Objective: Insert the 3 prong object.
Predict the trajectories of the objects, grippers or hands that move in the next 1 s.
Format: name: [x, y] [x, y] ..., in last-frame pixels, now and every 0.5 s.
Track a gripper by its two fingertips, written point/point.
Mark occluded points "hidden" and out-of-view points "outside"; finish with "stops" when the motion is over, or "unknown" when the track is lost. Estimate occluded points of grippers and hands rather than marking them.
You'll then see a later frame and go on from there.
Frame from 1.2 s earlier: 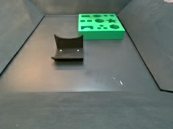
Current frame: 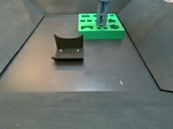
blue three-prong peg: [104, 8] [104, 11] [106, 15]
robot gripper: outside [98, 3]/[111, 3] [99, 10]/[111, 10]

